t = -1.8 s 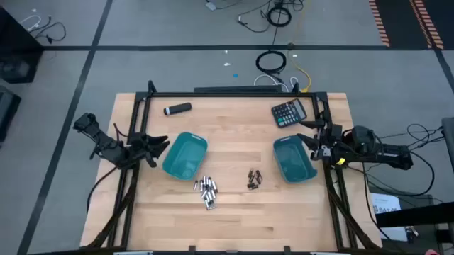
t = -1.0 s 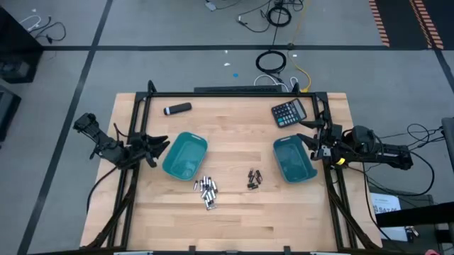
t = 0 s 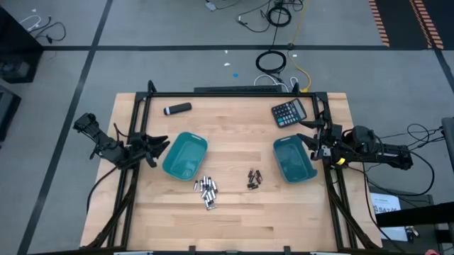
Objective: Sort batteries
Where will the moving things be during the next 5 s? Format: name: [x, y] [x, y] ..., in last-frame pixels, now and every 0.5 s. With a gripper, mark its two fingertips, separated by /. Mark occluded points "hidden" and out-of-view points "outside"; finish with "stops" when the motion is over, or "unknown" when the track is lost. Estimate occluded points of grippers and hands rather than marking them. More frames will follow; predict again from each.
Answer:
robot's left gripper: [168, 137]/[169, 142] [168, 137]/[169, 142] [168, 137]/[169, 142] [166, 133]/[168, 138] [160, 126]/[162, 128] [159, 123]/[160, 127] [158, 115]/[163, 122] [179, 127]/[185, 134] [197, 144]/[202, 152] [197, 146]/[202, 154] [201, 155]/[204, 163]
robot's right gripper: [297, 133]/[299, 122] [299, 129]/[301, 119] [298, 130]/[300, 120] [294, 130]/[296, 121] [291, 127]/[295, 117] [284, 128]/[288, 118] [276, 134]/[280, 124] [262, 150]/[263, 140] [262, 172]/[260, 161] [261, 187]/[257, 177] [257, 191]/[252, 182]

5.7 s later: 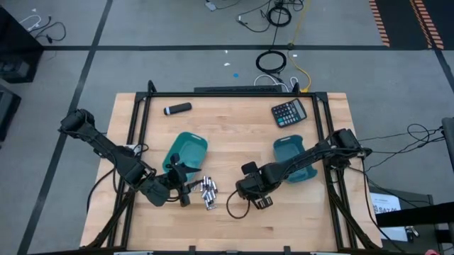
robot's right gripper: [252, 192]/[250, 186] [254, 191]/[251, 185] [252, 187]/[249, 181] [253, 186]/[250, 180] [254, 186]/[254, 185] [253, 179]/[253, 178] [280, 159]/[280, 159] [291, 161]/[292, 152] [268, 166]/[268, 157] [272, 166]/[272, 157] [271, 164]/[272, 156]

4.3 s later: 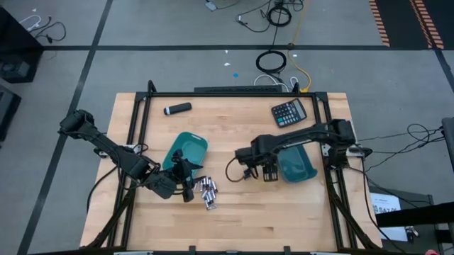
robot's right gripper: [272, 168]/[271, 159] [271, 165]/[272, 157] [277, 166]/[275, 158] [270, 167]/[269, 159] [266, 168]/[265, 162] [268, 167]/[267, 164] [263, 161]/[263, 161] [258, 158]/[256, 153] [256, 155]/[253, 150] [256, 156]/[255, 153] [253, 153]/[253, 152]

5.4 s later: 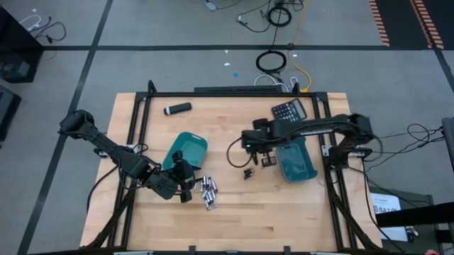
robot's left gripper: [202, 169]/[204, 178] [202, 170]/[204, 178] [205, 170]/[207, 179] [206, 171]/[208, 180] [210, 170]/[212, 179] [211, 167]/[213, 175] [218, 168]/[220, 175] [213, 191]/[213, 198] [214, 209]/[215, 216] [211, 206]/[213, 212] [210, 206]/[211, 211]
robot's right gripper: [260, 146]/[260, 145] [285, 146]/[285, 143] [288, 151]/[291, 144] [281, 148]/[284, 141] [279, 144]/[282, 137] [278, 143]/[281, 136] [275, 156]/[276, 149] [268, 176]/[267, 168] [260, 175]/[260, 167] [259, 178]/[258, 170] [258, 178]/[257, 171]

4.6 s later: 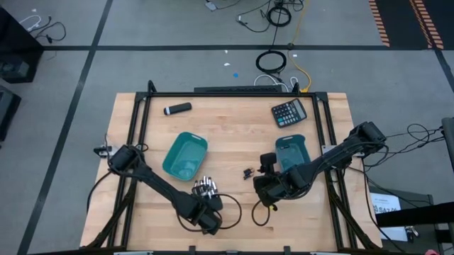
robot's left gripper: [210, 205]/[212, 211] [211, 207]/[211, 211] [210, 208]/[210, 209] [202, 183]/[202, 183] [181, 153]/[183, 158] [196, 174]/[200, 185] [200, 202]/[202, 210] [202, 202]/[207, 207] stops
robot's right gripper: [258, 178]/[257, 171] [258, 178]/[257, 171] [258, 178]/[257, 171] [258, 178]/[257, 171] [257, 179]/[257, 171] [259, 178]/[258, 171] [259, 178]/[259, 170] [259, 178]/[259, 170] [260, 179]/[259, 171] [262, 185]/[261, 178] [266, 194]/[265, 186]

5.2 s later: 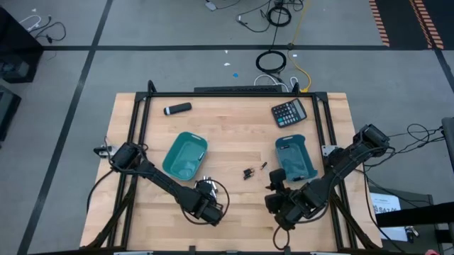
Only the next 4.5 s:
robot's left gripper: [201, 202]/[207, 205] [202, 199]/[204, 200] [204, 201]/[204, 201] [193, 177]/[193, 177] [182, 154]/[189, 160] [211, 184]/[217, 191] [208, 197]/[213, 202] [204, 196]/[210, 199] [203, 195]/[209, 198] [198, 194]/[203, 198]

